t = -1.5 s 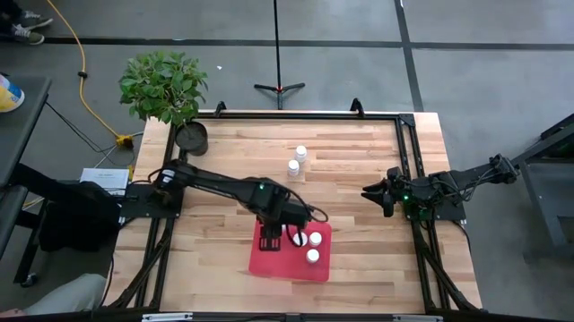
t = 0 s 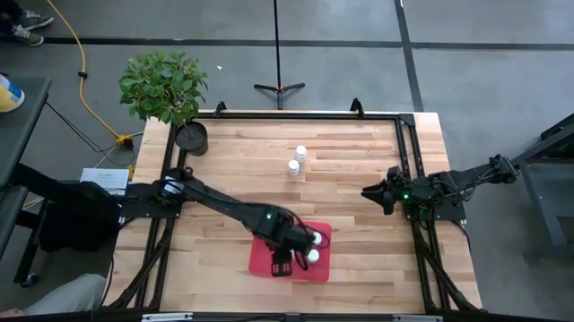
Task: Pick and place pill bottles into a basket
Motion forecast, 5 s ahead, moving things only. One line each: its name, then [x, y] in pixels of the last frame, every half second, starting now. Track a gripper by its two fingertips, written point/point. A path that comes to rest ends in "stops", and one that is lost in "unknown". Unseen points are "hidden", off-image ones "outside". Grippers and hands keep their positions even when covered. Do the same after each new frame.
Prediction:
white pill bottle: [291, 250] [295, 251] [299, 253] [303, 254] stops
robot's left gripper: [285, 245]/[286, 257] [286, 250]/[289, 262] [289, 248]/[292, 259] [293, 246]/[297, 257] [292, 246]/[296, 257] [296, 248]/[300, 261] [300, 248]/[303, 261] [299, 245]/[303, 262] [288, 240]/[292, 255] [284, 194]/[291, 208] [282, 164]/[292, 176]

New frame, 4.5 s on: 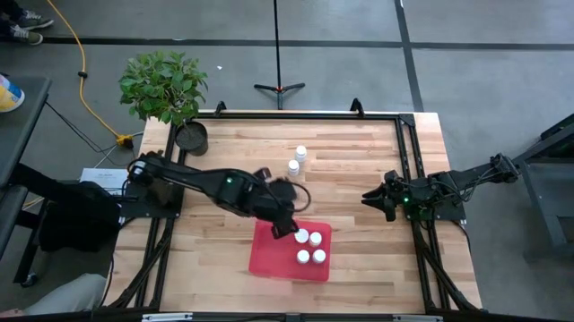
robot's left gripper: [284, 194]/[291, 208] [282, 164]/[292, 176] [274, 110]/[286, 120] [267, 93]/[282, 101] [275, 109]/[293, 118] [275, 121]/[293, 131] [280, 134]/[297, 146] [285, 144]/[300, 158] [287, 150]/[303, 164] [287, 156]/[303, 170] [286, 157]/[302, 169]

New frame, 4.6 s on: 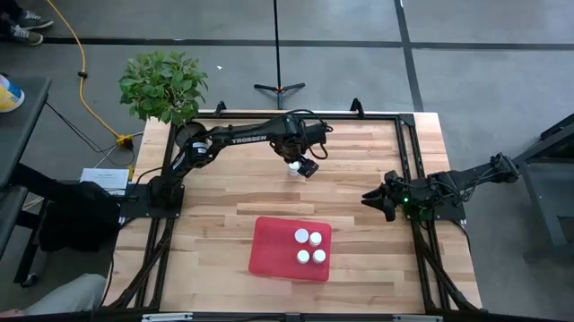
white pill bottle: [293, 168] [293, 168] [293, 168] [293, 168] [293, 168] [293, 168] [296, 156] hidden [310, 113] [299, 87] [273, 73]
robot's left gripper: [287, 157]/[303, 170] [287, 156]/[304, 169] [283, 161]/[299, 173] [287, 161]/[301, 172] [290, 164]/[299, 170] [290, 165]/[297, 171] [292, 153]/[299, 160] [295, 131]/[303, 139] [305, 108]/[313, 116] [297, 81]/[305, 90] [273, 70]/[278, 81]

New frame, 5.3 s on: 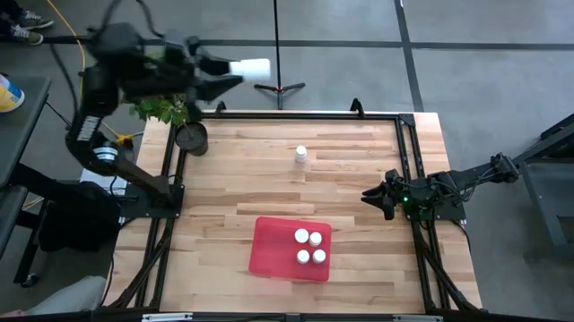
white pill bottle: [250, 70] [205, 99] [202, 131] [237, 168] [259, 214] [262, 229] [265, 241] hidden hidden hidden hidden
robot's left gripper: [243, 64]/[245, 78] [202, 89]/[196, 105] [199, 122]/[191, 136] [237, 160]/[231, 170] [257, 208]/[255, 218] [258, 216]/[260, 228] [262, 236]/[265, 248] [267, 241]/[269, 253] [272, 238]/[275, 251] [278, 223]/[282, 234] [282, 227]/[285, 239]

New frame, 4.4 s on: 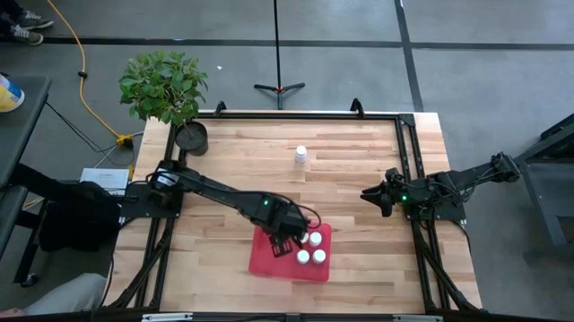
robot's left gripper: [277, 224]/[281, 235] [281, 227]/[285, 239] [283, 229]/[286, 240] [282, 226]/[288, 246] [283, 224]/[288, 245] [299, 192]/[307, 216] [272, 121]/[292, 141] [278, 71]/[300, 82] [290, 68]/[307, 75] [297, 98]/[313, 107] [297, 120]/[313, 131]

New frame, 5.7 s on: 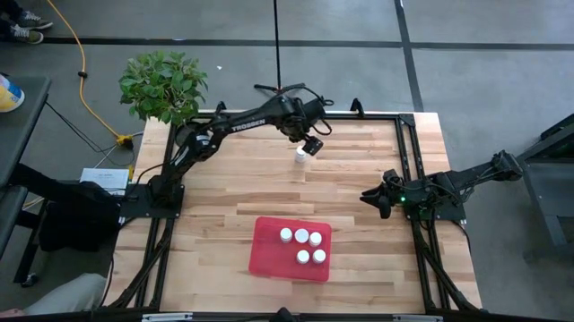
white pill bottle: [300, 154] [300, 154] [300, 154] [300, 154] [300, 154] [300, 154] [302, 150] hidden [325, 95] [317, 60] [277, 62]
robot's left gripper: [295, 136]/[310, 148] [295, 139]/[309, 151] [294, 141]/[308, 153] [295, 142]/[309, 153] [296, 147]/[310, 158] [298, 149]/[307, 157] [298, 150]/[305, 156] [307, 131]/[314, 137] [315, 99]/[324, 106] [313, 54]/[320, 63] [270, 44]/[270, 59]

